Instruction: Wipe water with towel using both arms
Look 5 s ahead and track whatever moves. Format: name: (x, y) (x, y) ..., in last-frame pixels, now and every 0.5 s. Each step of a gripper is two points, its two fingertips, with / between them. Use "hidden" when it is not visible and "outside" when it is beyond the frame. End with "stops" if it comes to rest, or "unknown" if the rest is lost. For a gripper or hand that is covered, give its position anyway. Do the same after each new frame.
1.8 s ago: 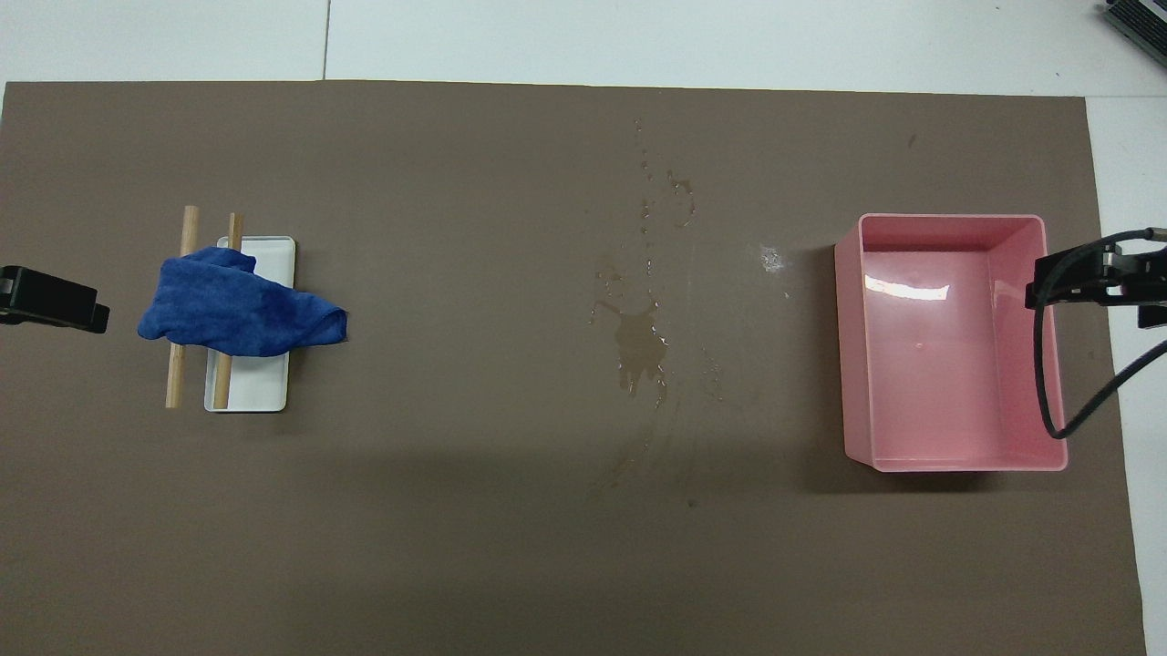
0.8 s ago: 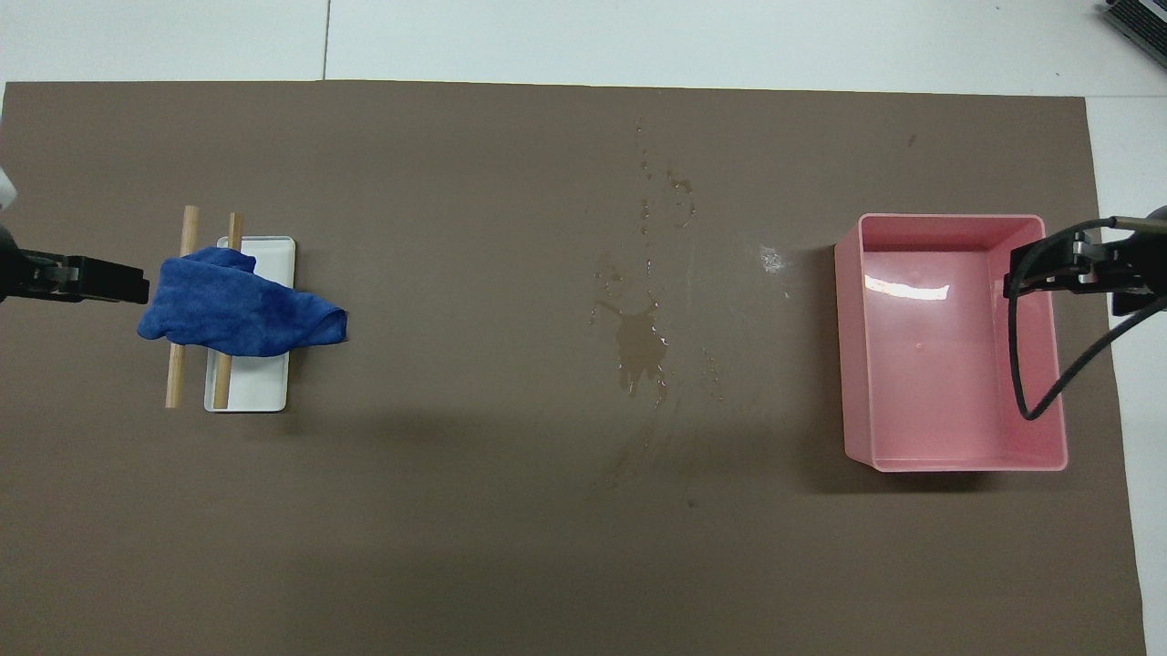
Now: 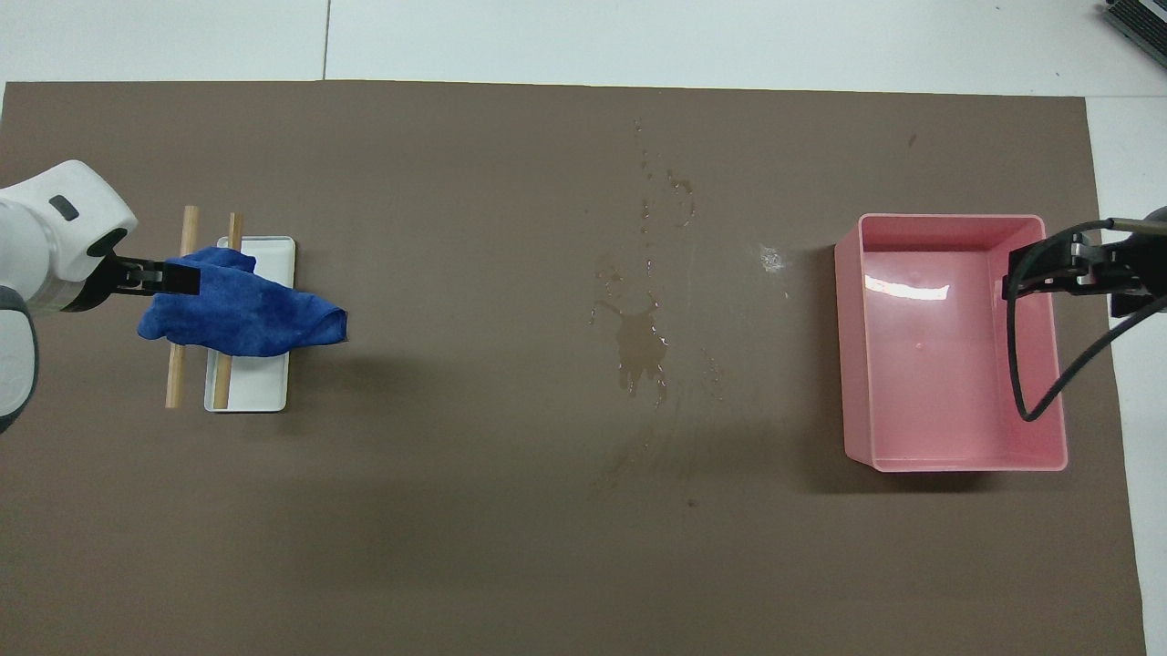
blue towel: (237, 306) (237, 306) (238, 306) (238, 304) (236, 302) (233, 302) (226, 301) (228, 300) (297, 281) (405, 228) (489, 177)
robot's left gripper: (199, 285)/(116, 287) (213, 274)/(133, 281) (213, 273)/(142, 281) (197, 275)/(172, 278) (195, 276)/(170, 279) (193, 274)/(169, 277) (179, 274)/(166, 276) (179, 263)/(167, 268) (241, 247)/(236, 260) (344, 201)/(346, 217) (413, 154)/(420, 170)
robot's right gripper: (1112, 305)/(1009, 289) (1111, 308)/(1008, 292) (1111, 309)/(1009, 293) (1112, 310)/(1010, 294) (1115, 314)/(1012, 297) (1114, 314)/(1012, 298) (1114, 314)/(1012, 298) (1114, 315)/(1012, 298) (1081, 315)/(981, 300) (952, 325)/(861, 336) (833, 305)/(752, 352)

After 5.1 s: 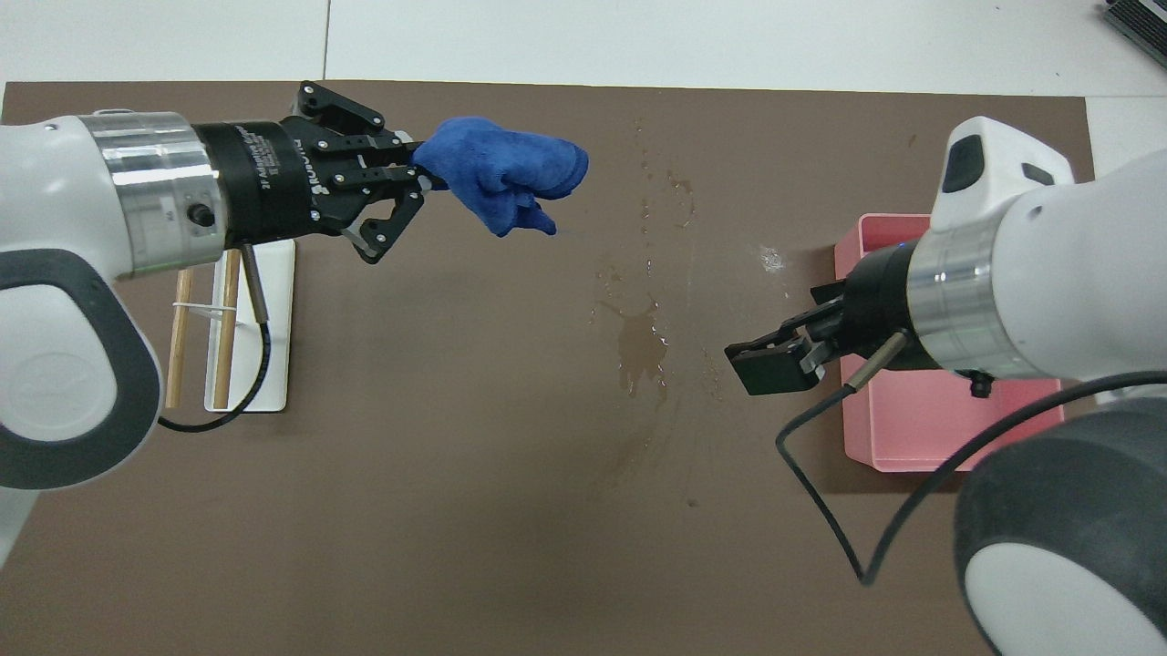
blue towel: (500, 171) (573, 210) (601, 244) (621, 277) (624, 291) (626, 297) (631, 304) (649, 325) (658, 369) (644, 404) (627, 407)
robot's left gripper: (428, 151)/(435, 166) (519, 184)/(526, 200) (548, 265)/(552, 281) (563, 266)/(567, 283) (594, 257)/(599, 273) (591, 259)/(596, 276) (565, 219)/(587, 290) (446, 169)/(470, 276) (331, 165)/(314, 261) (260, 226)/(189, 276) (181, 300)/(82, 301)
robot's right gripper: (818, 302)/(740, 355) (736, 308)/(683, 392) (697, 283)/(669, 383) (691, 242)/(663, 338) (609, 248)/(580, 345) (609, 267)/(598, 300) (616, 274)/(606, 298) (652, 309)/(639, 328) (679, 347)/(664, 360) (640, 386)/(623, 391) (632, 381)/(616, 384)

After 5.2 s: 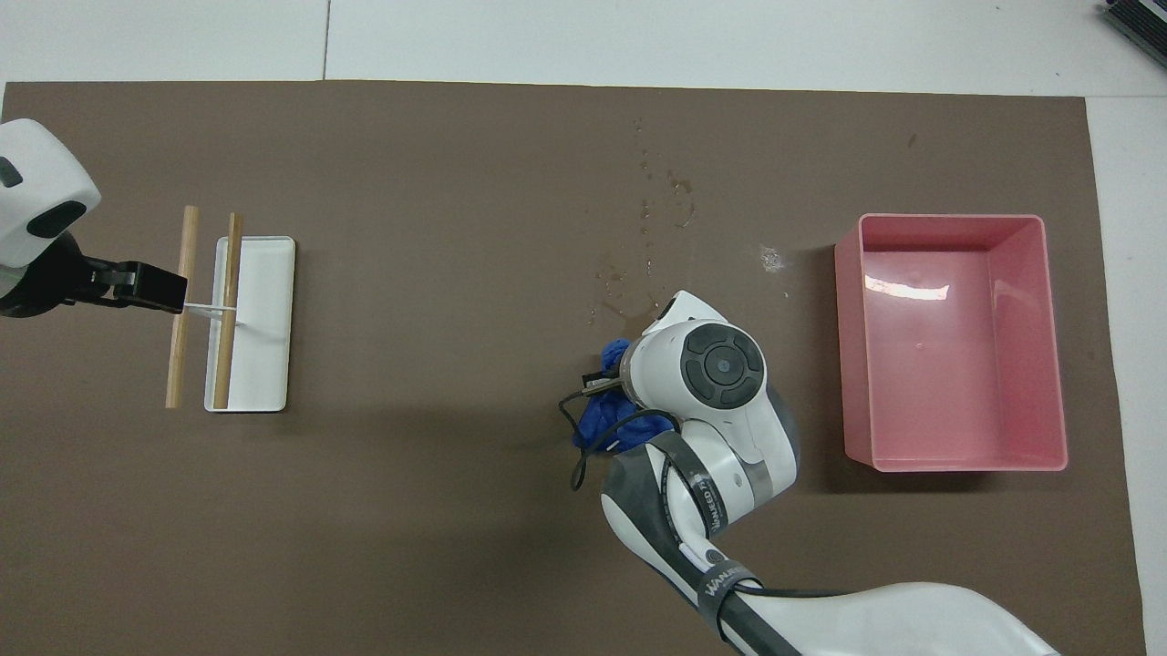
blue towel: (622, 403) (628, 386) (631, 360) (633, 337) (629, 312) (637, 291) (677, 282) (782, 303) (900, 309) (931, 343) (917, 353)
robot's left gripper: (174, 302)/(74, 295) (166, 296)/(67, 286) (169, 292)/(73, 285) (154, 299)/(55, 291) (145, 306)/(44, 297) stops
robot's right gripper: (629, 375)/(613, 378) (646, 350)/(630, 352) (648, 329)/(633, 330) (648, 305)/(633, 306) (642, 278)/(627, 279) (651, 237)/(635, 239) (685, 247)/(667, 249) (802, 277)/(782, 278) (937, 291)/(917, 290) (948, 319)/(931, 315) (958, 340)/(922, 331)

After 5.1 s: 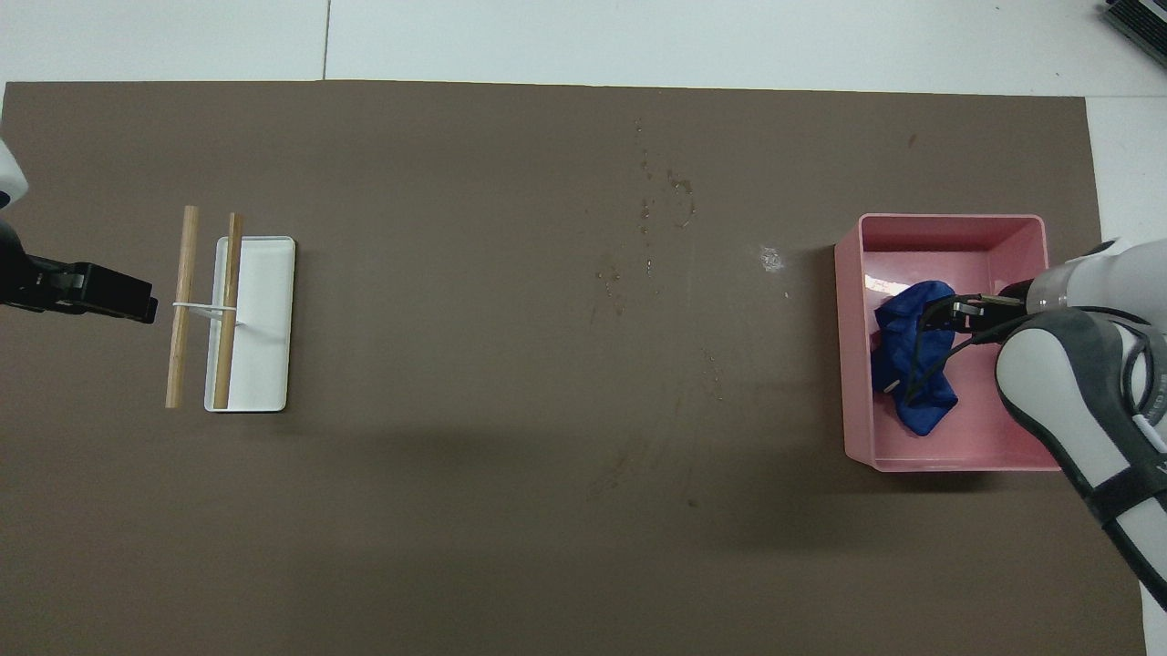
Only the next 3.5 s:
robot's right gripper: (968, 336)/(921, 325) (1032, 313)/(951, 302) (999, 296)/(904, 280) (1085, 324)/(977, 303) (1104, 334)/(995, 316) (1102, 320)/(995, 301) (1094, 318)/(987, 307) (1091, 320)/(985, 308)

